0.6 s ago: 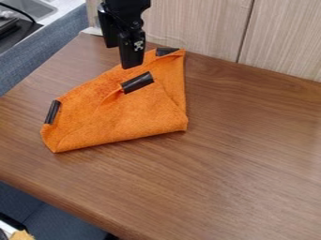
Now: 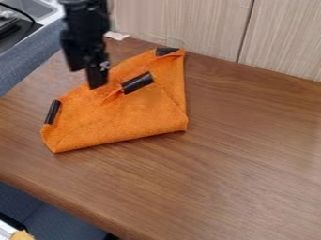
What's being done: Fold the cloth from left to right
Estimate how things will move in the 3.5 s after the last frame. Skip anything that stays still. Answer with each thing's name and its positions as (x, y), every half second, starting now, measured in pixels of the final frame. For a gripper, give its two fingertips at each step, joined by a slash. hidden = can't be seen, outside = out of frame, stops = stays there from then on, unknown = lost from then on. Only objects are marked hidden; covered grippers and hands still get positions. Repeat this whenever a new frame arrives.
orange cloth with black tape: (126, 105) (124, 105) (123, 104) (121, 102) (120, 99) (131, 98) (151, 101) (168, 102)
black robot gripper: (98, 87)/(77, 69) (80, 102)/(63, 89) (61, 118)/(49, 109) (58, 113)/(49, 107) (66, 95)/(58, 90) (92, 96)/(84, 92) (130, 110)/(123, 106) (160, 121)/(154, 117)

